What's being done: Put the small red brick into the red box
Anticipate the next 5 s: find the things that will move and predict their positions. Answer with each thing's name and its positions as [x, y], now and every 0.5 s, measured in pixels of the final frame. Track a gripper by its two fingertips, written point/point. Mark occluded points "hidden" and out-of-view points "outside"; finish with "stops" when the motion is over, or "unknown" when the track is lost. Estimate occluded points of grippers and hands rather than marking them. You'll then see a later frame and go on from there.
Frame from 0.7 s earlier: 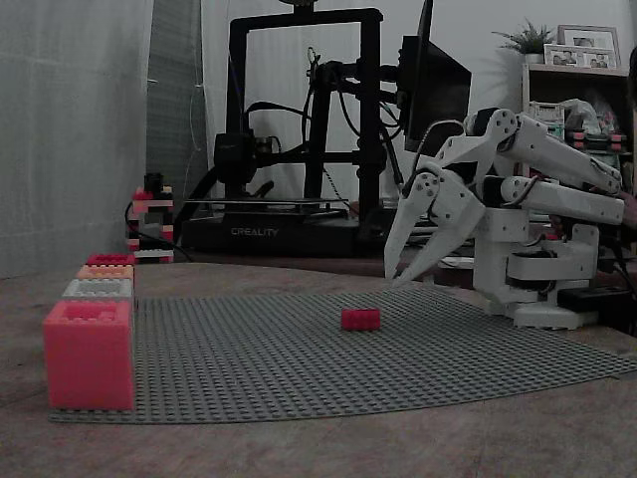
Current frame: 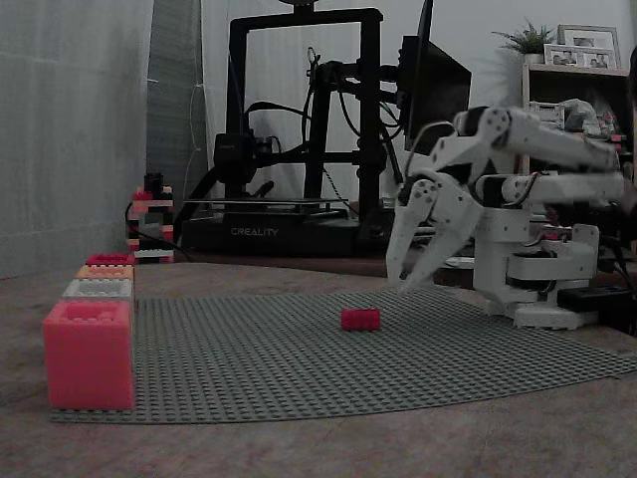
small red brick: [360, 320] [360, 320] [360, 320] [360, 320] [360, 320] [339, 307] [272, 268] [178, 224] [148, 226] hidden hidden
gripper: [398, 292]/[398, 292] [369, 258]/[369, 258] [370, 292]/[362, 293] [362, 309]/[352, 312] [356, 317]/[346, 319] [360, 322]/[358, 323] [262, 267]/[257, 263] [175, 228]/[172, 222] [136, 237]/[133, 232] [127, 245]/[120, 233] [140, 240]/[140, 240]

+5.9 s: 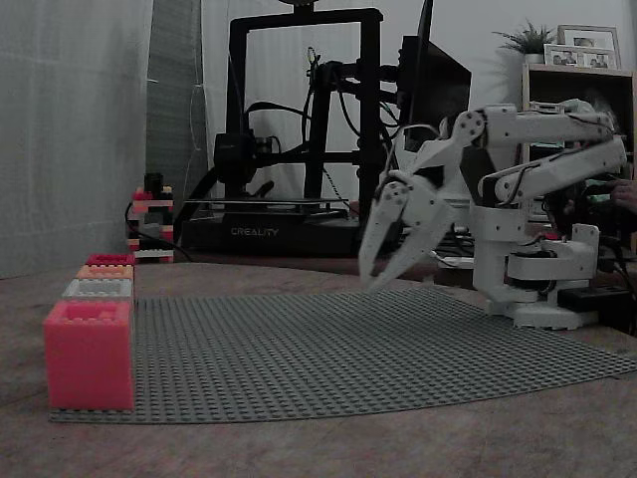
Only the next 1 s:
gripper: [363, 289]/[363, 289] [397, 290]/[397, 290] [396, 285]/[396, 285]

